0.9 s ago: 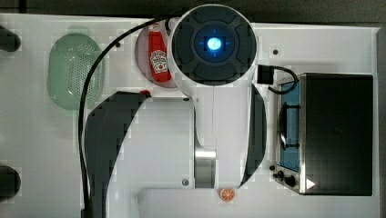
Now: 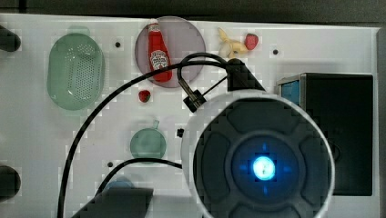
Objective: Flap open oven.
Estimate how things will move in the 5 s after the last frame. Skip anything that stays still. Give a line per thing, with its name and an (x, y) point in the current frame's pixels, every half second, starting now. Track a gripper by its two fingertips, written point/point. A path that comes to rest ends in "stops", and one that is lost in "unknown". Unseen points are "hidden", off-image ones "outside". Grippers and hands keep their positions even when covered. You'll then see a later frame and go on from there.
blue oven door with black handle: (289, 124) hidden (289, 124) (289, 124) (289, 124) (289, 124) (289, 124) (289, 124) (287, 124) (274, 124) (266, 124)
gripper: (224, 140)/(207, 117) (226, 138)/(217, 126) (252, 143)/(241, 134) (303, 136)/(291, 131) (314, 134)/(303, 132) (299, 136)/(289, 135) (301, 130)/(291, 129) (303, 132)/(293, 131) (289, 126)/(278, 126) (272, 122)/(262, 122) (239, 125)/(232, 125)

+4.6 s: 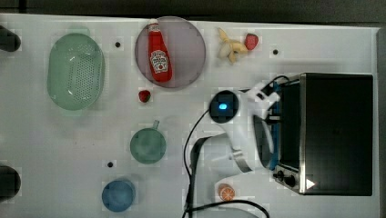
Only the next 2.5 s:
blue oven door with black handle: (273, 124) (265, 124) (258, 124) stops
gripper: (268, 121)/(259, 122) (236, 126)/(229, 127) (232, 130)/(225, 130) (223, 123)/(216, 121) (214, 109)/(206, 102) (209, 123)/(200, 113)

